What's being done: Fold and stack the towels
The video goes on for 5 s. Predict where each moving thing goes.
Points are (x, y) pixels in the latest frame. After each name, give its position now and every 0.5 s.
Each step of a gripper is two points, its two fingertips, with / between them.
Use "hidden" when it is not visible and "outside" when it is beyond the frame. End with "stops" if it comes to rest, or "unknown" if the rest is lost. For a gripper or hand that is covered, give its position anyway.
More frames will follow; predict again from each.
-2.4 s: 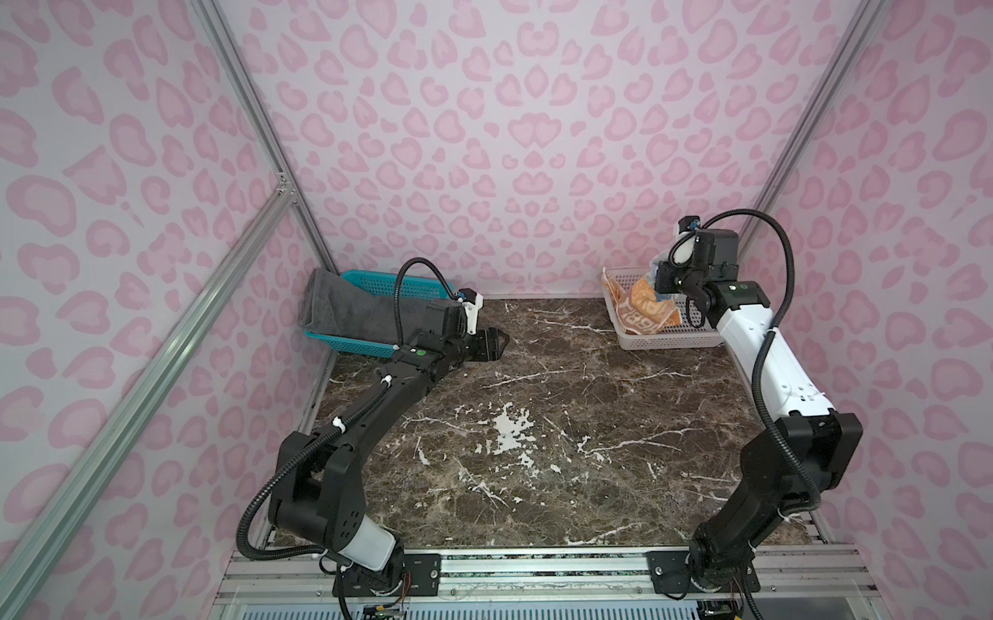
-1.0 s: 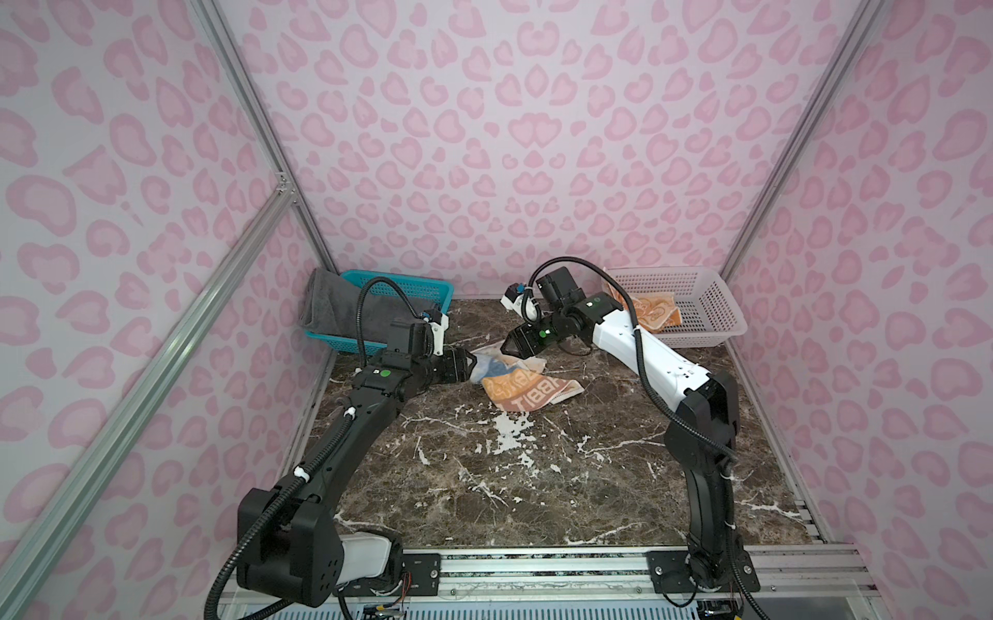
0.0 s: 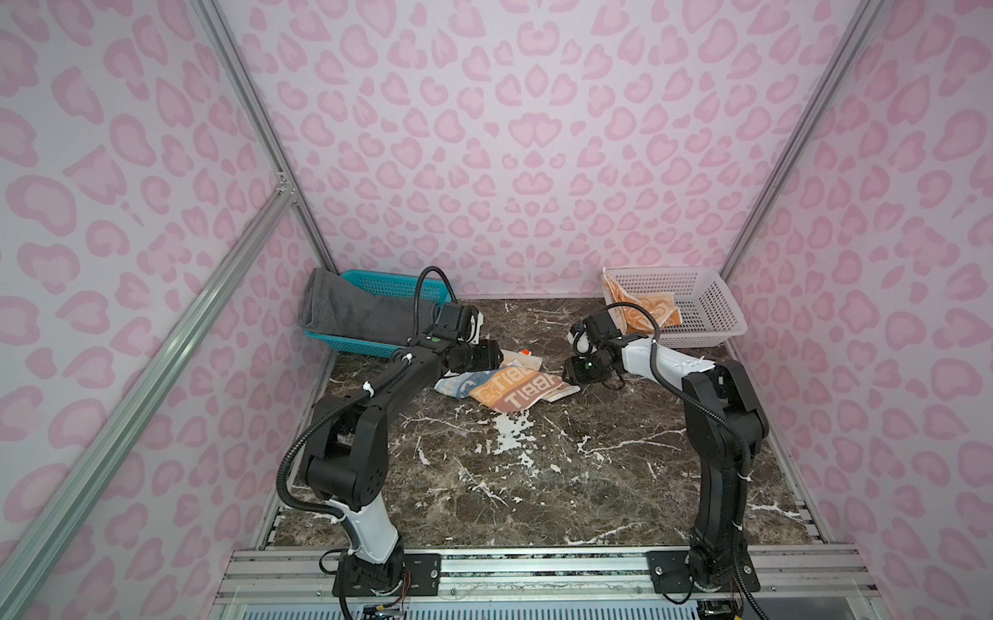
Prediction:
striped towel with RABBIT lettering: (511, 383) (518, 389) (539, 408) (532, 414) (532, 414) (532, 414) (532, 414) (532, 414) (532, 414) (532, 414) (536, 401)
robot's left gripper: (480, 360)/(502, 358) (486, 389)/(492, 388) (510, 417)/(511, 417) (501, 369)/(520, 367) (479, 355)/(503, 356) (475, 369)/(497, 371) (479, 367)/(493, 369) (479, 366)/(497, 368) (478, 375)/(496, 378) (485, 378)/(490, 379) (492, 376)/(492, 376)
robot's right gripper: (562, 379)/(579, 377) (569, 398)/(572, 397) (595, 403)/(597, 402) (559, 390)/(574, 387) (557, 386)/(578, 388) (555, 389)/(574, 392) (554, 387)/(571, 389) (562, 391)/(584, 393) (558, 396)/(577, 397) (562, 396)/(567, 396) (565, 379)/(566, 379)

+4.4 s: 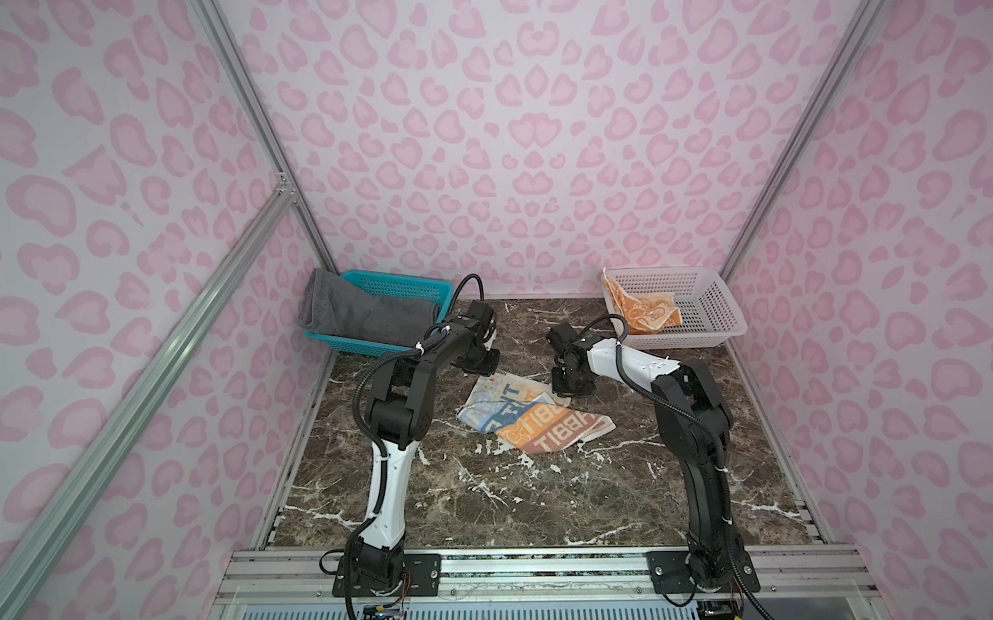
striped towel with RABBIT lettering: (532, 414) (534, 412) (546, 355) (542, 323) (548, 322) (545, 357) (538, 381) (537, 396) (535, 415) stops
robot's left gripper: (483, 378)/(491, 379) (494, 376)/(494, 376) (491, 324)/(492, 324) (489, 268)/(489, 268) (476, 264)/(477, 264) (478, 261)/(478, 262) (488, 293)/(488, 293) (488, 336)/(489, 336) (488, 371)/(488, 371) (489, 395)/(490, 395) (484, 416)/(487, 416)
robot's right gripper: (561, 396)/(570, 396) (563, 389)/(564, 389) (572, 324)/(573, 324) (589, 267)/(591, 267) (616, 269)/(618, 268) (626, 257)/(628, 257) (584, 294)/(585, 294) (579, 342)/(580, 342) (579, 382)/(580, 381) (576, 413)/(577, 412) (577, 443)/(589, 432)

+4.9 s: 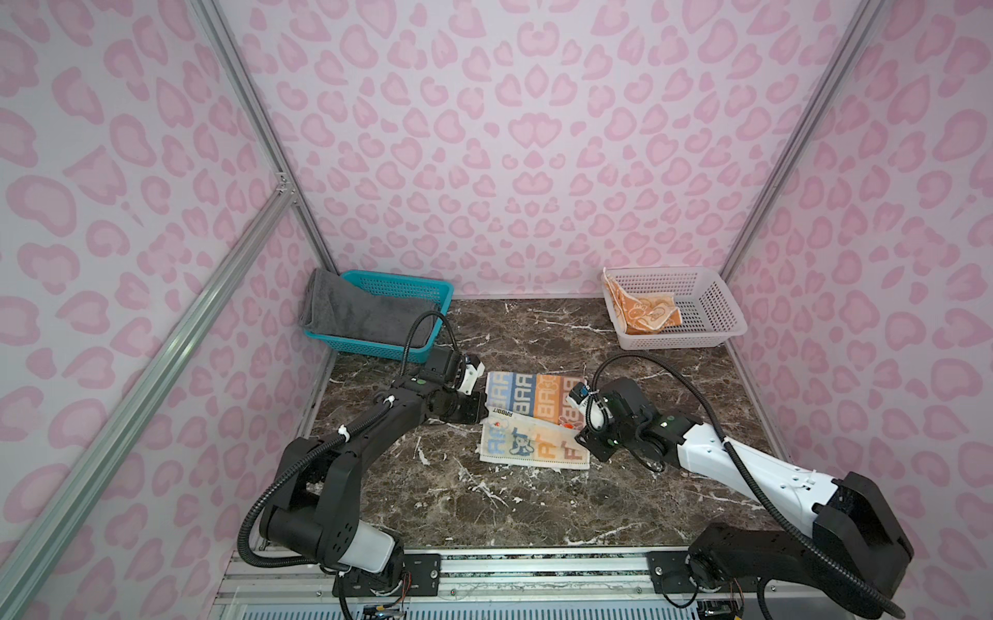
robot's left gripper: (487, 414)/(487, 414) (478, 418)/(487, 418) (485, 395)/(495, 394) (505, 391)/(509, 390) (510, 395)/(513, 394) (512, 393)/(514, 392) (503, 407)/(504, 407) (491, 399)/(505, 395) (479, 394)/(496, 389) (490, 392)/(490, 392) (493, 377)/(494, 377)
robot's right gripper: (576, 440)/(586, 430) (572, 430)/(585, 420) (556, 412)/(568, 408) (544, 424)/(553, 420) (538, 438)/(547, 432) (533, 465)/(539, 457) (561, 432)/(569, 427) (571, 394)/(582, 392) (570, 388)/(583, 388) (571, 386)/(574, 386) (574, 376)/(575, 376)

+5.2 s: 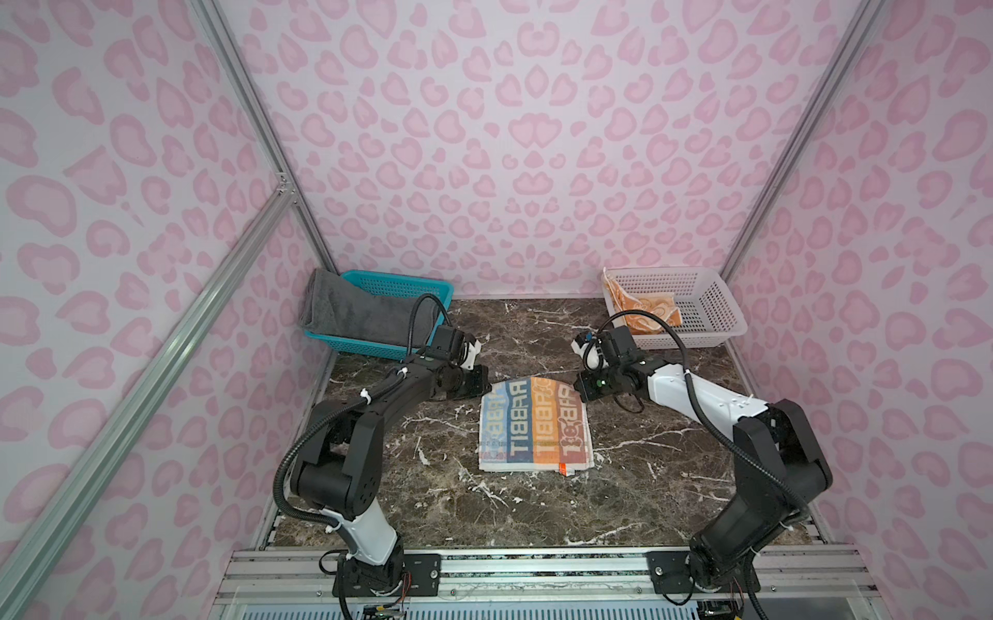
striped towel with RABBIT lettering: (535, 425) (535, 442) (535, 445) (535, 445) (535, 445) (535, 445) (535, 446) (538, 446) (540, 445) (521, 419) (487, 375)
robot's left gripper: (490, 389)/(491, 389) (490, 420)/(491, 420) (488, 438)/(489, 438) (473, 437)/(490, 434) (483, 437)/(486, 437) (470, 409)/(494, 402) (432, 398)/(460, 381) (428, 417)/(453, 399) (468, 435)/(489, 418) (495, 425)/(501, 420) (505, 375)/(506, 374)
robot's right gripper: (574, 387)/(575, 387) (583, 424)/(584, 423) (584, 442)/(588, 440) (583, 444)/(598, 437) (575, 448)/(584, 444) (544, 445)/(565, 417) (521, 470)/(529, 435) (509, 460)/(513, 445) (523, 442)/(524, 440) (518, 438)/(519, 436) (517, 435)/(534, 409)

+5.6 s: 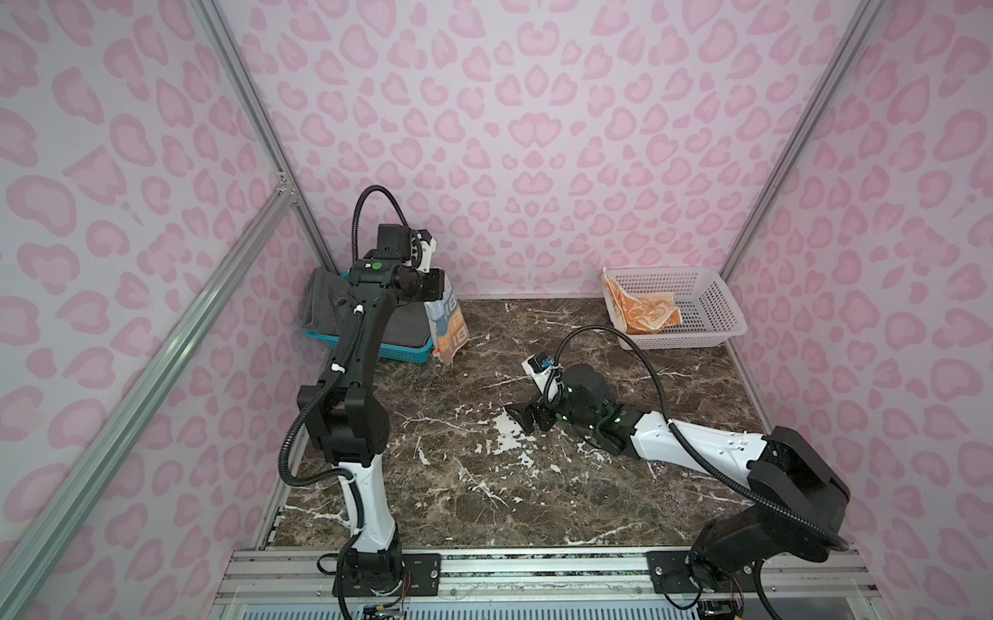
striped towel with RABBIT lettering: (447, 322) (423, 308) (403, 312) (396, 317) stops
orange patterned towel: (642, 308) (642, 308) (642, 308) (642, 308) (642, 308) (642, 309) (639, 311) (636, 311) (633, 308) (624, 300) (616, 291)
robot's left gripper: (442, 289)/(443, 289) (386, 279)/(388, 279) (368, 288)/(369, 288) (346, 293)/(377, 296) (365, 304)/(397, 300) (419, 312)/(450, 312) (444, 328)/(478, 332) (464, 353)/(497, 355) (469, 358)/(502, 359) (461, 374)/(495, 375) (457, 389)/(491, 391)
robot's right gripper: (506, 407)/(533, 383) (503, 402)/(530, 378) (505, 394)/(532, 372) (520, 373)/(548, 354) (580, 322)/(615, 314) (632, 297)/(668, 300) (630, 300)/(662, 301) (627, 318)/(653, 320) (642, 313)/(643, 313) (641, 293)/(643, 293) (633, 282)/(635, 282)

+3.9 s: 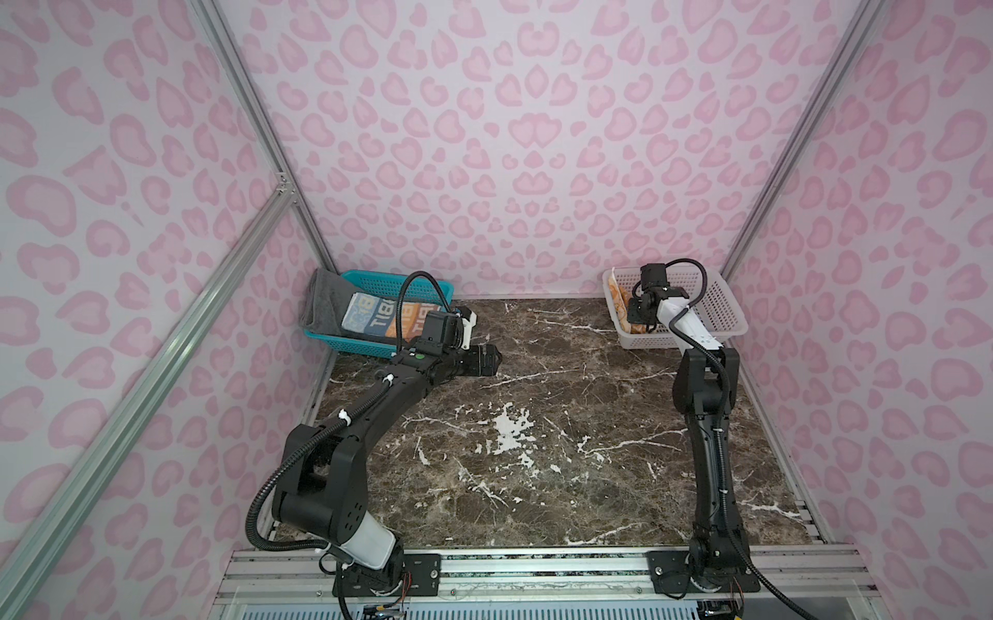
orange patterned towel: (635, 310) (626, 302) (618, 293) (598, 318) (575, 352) (552, 386) (551, 384) (550, 383) (543, 376) (534, 371) (527, 371)
robot's left gripper: (469, 358)/(501, 358) (463, 368)/(497, 369) (457, 388)/(491, 389) (454, 398)/(487, 400) (451, 404)/(485, 405) (461, 400)/(492, 401) (473, 391)/(498, 391) (490, 397)/(501, 397) (501, 414)/(502, 414) (519, 437)/(521, 437) (499, 401)/(521, 402)
robot's right gripper: (640, 316)/(642, 316) (642, 298)/(643, 298) (638, 282)/(640, 282) (587, 320)/(589, 319) (558, 394)/(560, 393) (550, 373)/(569, 360) (568, 383)/(593, 371) (576, 406)/(586, 404) (574, 388)/(580, 387) (549, 366)/(558, 362) (537, 359)/(553, 351)

